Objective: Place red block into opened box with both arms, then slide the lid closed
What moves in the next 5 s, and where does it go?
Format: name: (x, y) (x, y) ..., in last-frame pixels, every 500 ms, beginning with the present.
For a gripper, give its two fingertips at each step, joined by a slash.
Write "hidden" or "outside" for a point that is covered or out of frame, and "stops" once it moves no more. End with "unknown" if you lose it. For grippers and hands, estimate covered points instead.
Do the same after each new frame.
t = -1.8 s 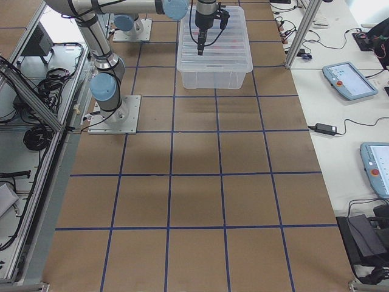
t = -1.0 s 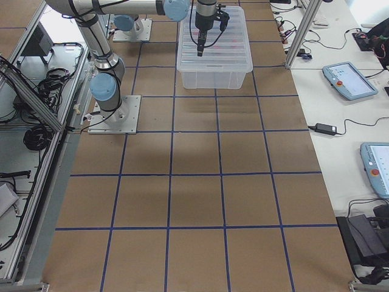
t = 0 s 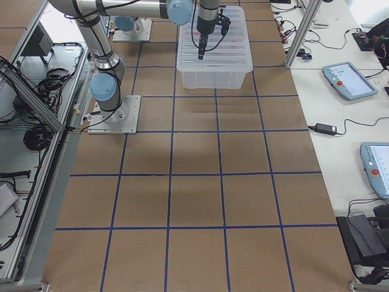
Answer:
clear plastic box lid: (214, 37) (214, 37) (214, 37) (214, 38) (214, 43) (214, 47) (214, 51) (214, 56) (214, 58) stops
robot's left gripper: outside outside outside (213, 2)/(214, 7) (210, 8)/(212, 13) (209, 11)/(211, 17) (211, 13)/(212, 16) (213, 5)/(214, 7) outside outside/(216, 2) (215, 13)/(216, 16)
robot's right gripper: (205, 53)/(203, 65) (215, 63)/(214, 75) (218, 69)/(217, 81) (219, 71)/(218, 83) (220, 76)/(218, 88) (220, 81)/(219, 93) (220, 87)/(220, 99) (219, 93)/(220, 106) (219, 94)/(221, 107) (219, 97)/(221, 110) (222, 93)/(224, 106)

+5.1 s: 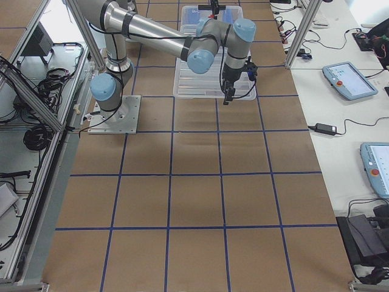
robot's left gripper: (214, 15)/(216, 17) (214, 24)/(215, 27) (215, 26)/(215, 29) (213, 30)/(213, 33) (212, 32)/(212, 34) (211, 32)/(212, 35) (217, 20)/(218, 27) (217, 3)/(218, 10) outside outside outside
robot's right gripper: (223, 92)/(225, 105) (226, 88)/(228, 101) (226, 86)/(228, 99) (226, 86)/(228, 99) (224, 86)/(226, 100) (224, 86)/(226, 100) (224, 87)/(226, 100) (224, 87)/(226, 100) (224, 91)/(225, 104) (219, 99)/(220, 113) (217, 102)/(217, 116)

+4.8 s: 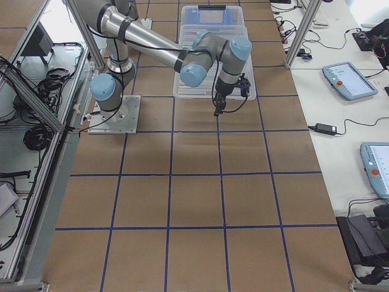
clear plastic box lid: (214, 60) (214, 55) (214, 50) (215, 44) (215, 39) stops
robot's right gripper: (216, 101)/(216, 115) (218, 100)/(219, 114) (220, 90)/(220, 102) (220, 81)/(220, 93) (219, 76)/(219, 88) (219, 72)/(219, 84) (221, 72)/(222, 84) (223, 64)/(223, 76) (211, 43)/(209, 55) (197, 32)/(195, 44) (198, 41)/(196, 53)

